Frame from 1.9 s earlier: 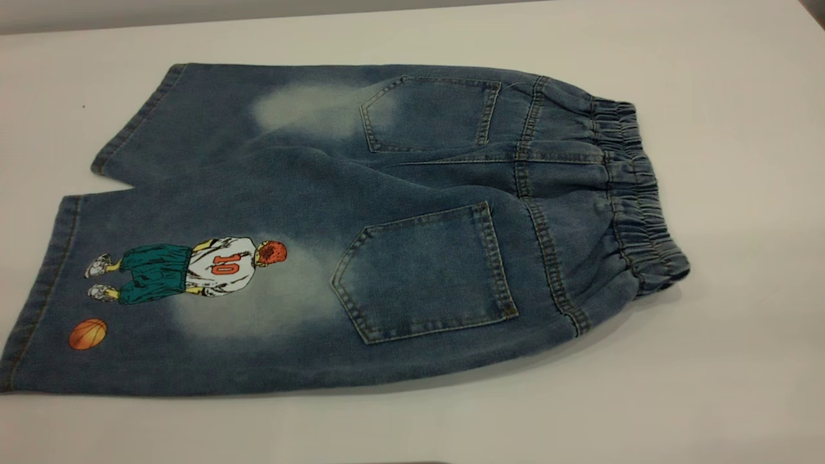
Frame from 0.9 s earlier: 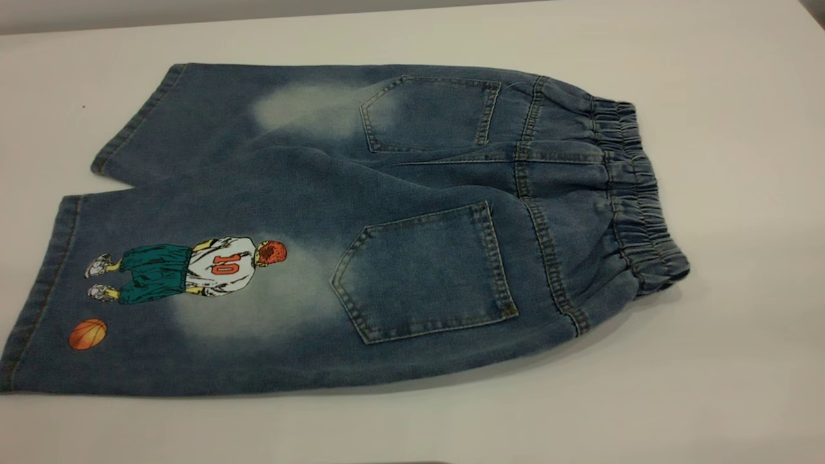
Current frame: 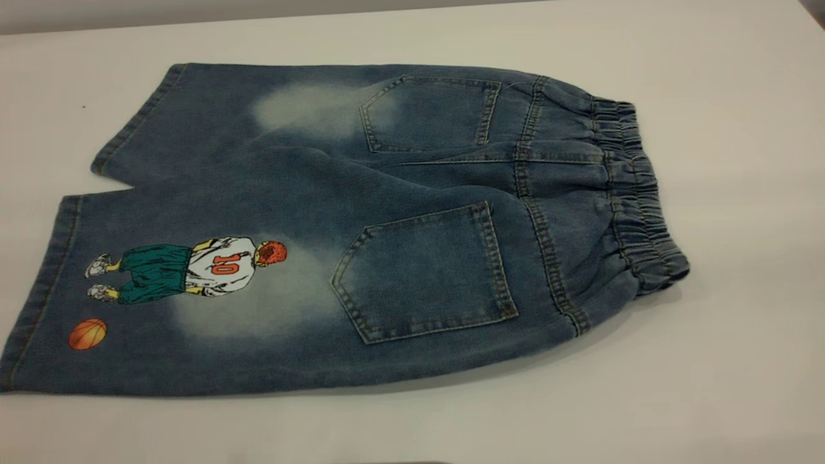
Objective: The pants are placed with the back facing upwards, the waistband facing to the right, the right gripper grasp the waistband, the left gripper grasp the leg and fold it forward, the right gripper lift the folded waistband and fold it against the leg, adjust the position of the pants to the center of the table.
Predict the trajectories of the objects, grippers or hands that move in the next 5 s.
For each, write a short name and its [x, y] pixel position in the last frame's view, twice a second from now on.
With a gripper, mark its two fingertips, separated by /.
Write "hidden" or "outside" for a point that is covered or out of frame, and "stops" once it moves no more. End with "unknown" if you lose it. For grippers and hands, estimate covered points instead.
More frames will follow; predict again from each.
robot's left gripper: outside outside outside/[50, 140] [59, 147]/[112, 151] [59, 146]/[112, 150] [59, 146]/[112, 150] [58, 147]/[111, 151] outside/[33, 255] outside/[16, 378] outside/[47, 393] [20, 378]/[25, 380]
robot's right gripper: outside outside [683, 191]/[739, 241] [639, 269]/[688, 314] [624, 262]/[670, 301] [604, 251]/[646, 293] [624, 263]/[641, 278] [631, 265]/[633, 267] [626, 258]/[629, 260] [626, 256]/[628, 259] [612, 249]/[614, 251]

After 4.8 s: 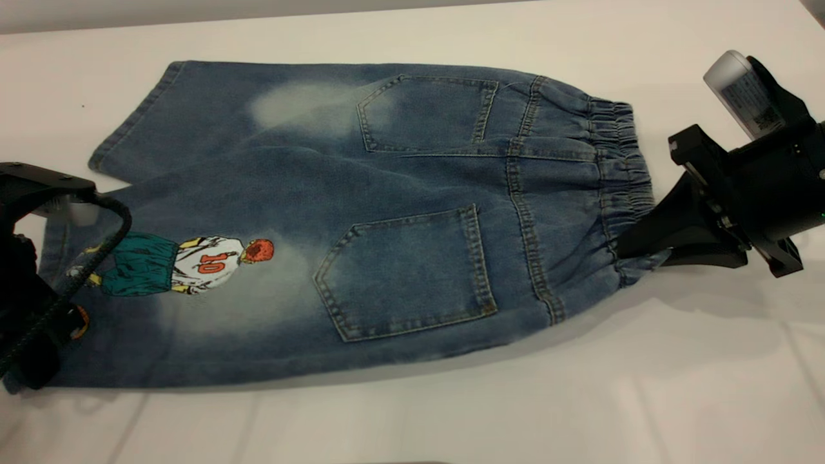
blue denim pants: [334, 223] [347, 205] [359, 187] [370, 161] [387, 151] [391, 149] [392, 146] [391, 144] [390, 143] [384, 138] [381, 136]
robot's left gripper: [13, 381]/[34, 390] outside outside [10, 49]/[16, 50] [108, 85]/[113, 86] [130, 61]/[136, 62] [147, 72]/[192, 65] [147, 97]/[196, 92] [147, 102]/[195, 97] [144, 115]/[193, 110] [147, 120]/[196, 117]
robot's right gripper: [622, 254]/[625, 256] [620, 249]/[623, 251] [658, 244]/[660, 247] [639, 115]/[641, 119] [621, 127]/[623, 130] [614, 71]/[615, 76] [612, 45]/[626, 92] [589, 95]/[619, 149] [596, 199]/[643, 249] [566, 158]/[596, 211] [580, 182]/[593, 203]

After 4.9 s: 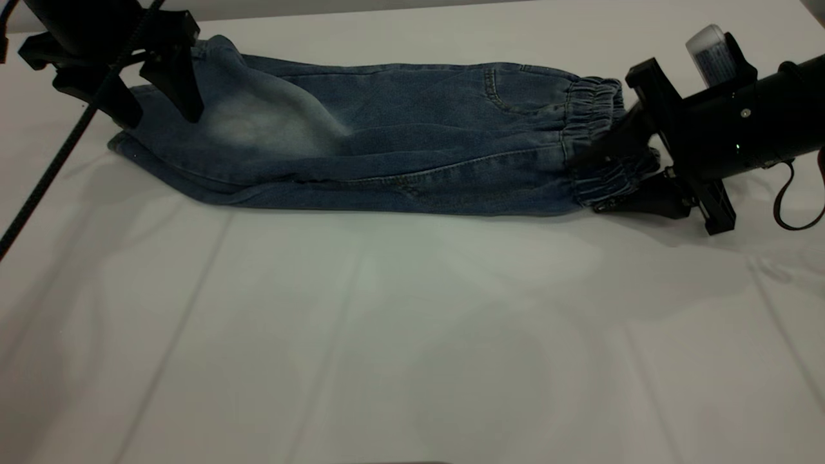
blue denim pants: [380, 135] [386, 137] [391, 140] [401, 131] [415, 120] [430, 131] [445, 141] [435, 157] [416, 159] [391, 174] [391, 174]
robot's left gripper: [143, 120]/[192, 116] [222, 118]/[266, 125] [379, 199]/[417, 214] [453, 191]/[492, 212] [374, 142]/[405, 170] [406, 210]/[437, 236] [381, 94]/[415, 120] outside outside outside outside
robot's right gripper: [576, 174]/[594, 205] [584, 173]/[588, 178] [574, 15]/[577, 22] outside outside outside outside outside [358, 66]/[366, 67] [266, 100]/[310, 102] [252, 118]/[308, 128]

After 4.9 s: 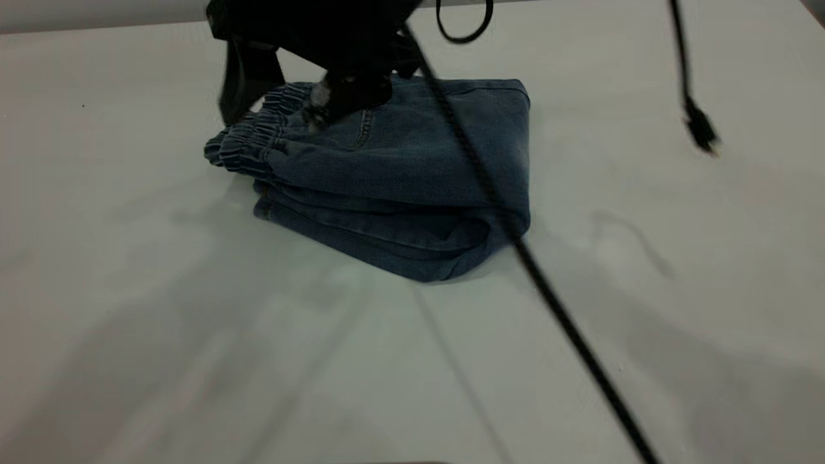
blue denim pants: [391, 174] [391, 174] [393, 177] [409, 197] stops
robot's right gripper: [239, 115]/[296, 123] [261, 93]/[314, 114] [309, 190]/[348, 211] [341, 241]/[386, 247] [282, 141]/[330, 141] outside outside stops

